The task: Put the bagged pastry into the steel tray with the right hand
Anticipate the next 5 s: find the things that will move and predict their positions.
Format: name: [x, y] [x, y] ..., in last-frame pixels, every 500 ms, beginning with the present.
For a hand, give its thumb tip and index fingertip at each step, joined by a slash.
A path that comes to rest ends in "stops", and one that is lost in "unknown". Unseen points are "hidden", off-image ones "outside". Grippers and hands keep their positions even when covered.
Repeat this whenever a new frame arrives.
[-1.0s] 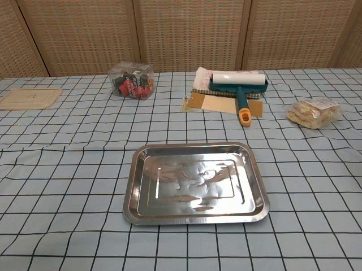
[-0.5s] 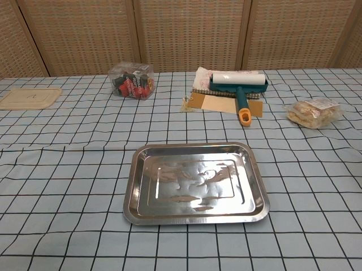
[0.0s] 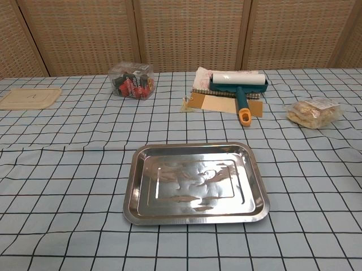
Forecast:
pastry in clear plastic bag: [315, 113] [315, 113] [315, 113] [314, 113] [307, 115] [277, 111] [222, 129] [195, 155] [191, 173] stops
gray five-fingered robot hand: outside [351, 128]/[322, 78] [323, 128]/[300, 85] [316, 129]/[299, 97] [305, 127]/[293, 103] [276, 123]/[263, 97] [223, 143]/[206, 112] [198, 171]/[181, 138] [191, 186]/[165, 135] [257, 156]/[228, 99] [343, 154]/[311, 78]

